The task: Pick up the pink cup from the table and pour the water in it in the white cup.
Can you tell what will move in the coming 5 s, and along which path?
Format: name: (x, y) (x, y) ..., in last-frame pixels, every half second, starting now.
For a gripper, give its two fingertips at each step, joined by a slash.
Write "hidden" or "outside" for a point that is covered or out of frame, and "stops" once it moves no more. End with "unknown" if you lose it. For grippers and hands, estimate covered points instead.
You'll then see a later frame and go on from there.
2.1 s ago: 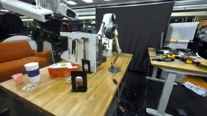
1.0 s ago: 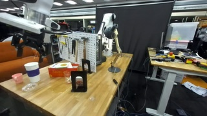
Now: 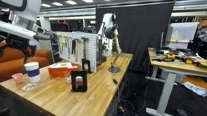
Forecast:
gripper: (25, 63)/(2, 58) (9, 64)/outside (11, 63)/outside (15, 65)/outside (19, 65)/(0, 65) (17, 66)/outside (17, 69)/(0, 71) (15, 69)/outside (19, 73)/(3, 75) (20, 75)/(4, 78) (21, 77)/(5, 79)

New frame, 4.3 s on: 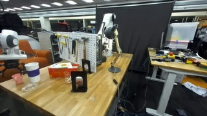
pink cup: (18, 78) (18, 78) (18, 78) (18, 78) (17, 78) (16, 76) (13, 74) (4, 70) (5, 65) (15, 62) (27, 59)
gripper: (21, 75)/(5, 77) (21, 77)/(5, 79) (21, 79)/(6, 81) (19, 81)/(12, 82) (19, 80)/(15, 81) (18, 78)/(15, 78) (15, 75)/(12, 75) (5, 70)/(2, 70) (4, 64)/(0, 64) (20, 63)/(17, 63) (34, 57)/(31, 57)

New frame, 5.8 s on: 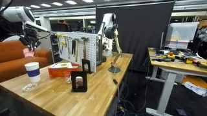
pink cup: (29, 53) (31, 54) (34, 53) (34, 52) (33, 51) (33, 50) (33, 50) (32, 50) (32, 50) (32, 50) (32, 52)
gripper: (34, 51)/(32, 51) (36, 51)/(34, 51) (40, 49)/(37, 49) (39, 48)/(37, 47) (38, 46)/(37, 46) (39, 46)/(37, 45) (37, 46)/(35, 45) (37, 45)/(35, 45) (37, 45)/(35, 44) (38, 46)/(36, 45) (38, 48)/(36, 47)

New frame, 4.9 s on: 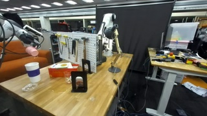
pink cup: (32, 51) (30, 55) (30, 53) (32, 48) (32, 43) (27, 44) (21, 51) (18, 58) (18, 64) (18, 68) (19, 69)
gripper: (38, 47)/(36, 46) (35, 53)/(33, 53) (37, 53)/(35, 52) (37, 46)/(35, 46) (34, 42)/(32, 42) (27, 42)/(25, 42) (23, 51)/(21, 51) (19, 59)/(16, 59) (18, 64)/(15, 64) (16, 68)/(14, 68) (16, 69)/(15, 68)

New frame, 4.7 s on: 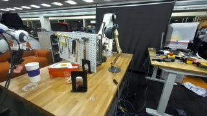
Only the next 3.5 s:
pink cup: (18, 69) (20, 69) (20, 69) (23, 68) (26, 68) (29, 67) hidden hidden
gripper: (15, 69)/(13, 68) (16, 68)/(15, 68) (16, 68)/(15, 68) (18, 68)/(17, 68) (23, 67)/(22, 67) (25, 68)/(24, 68) (29, 68)/(28, 68) (31, 68)/(31, 67)

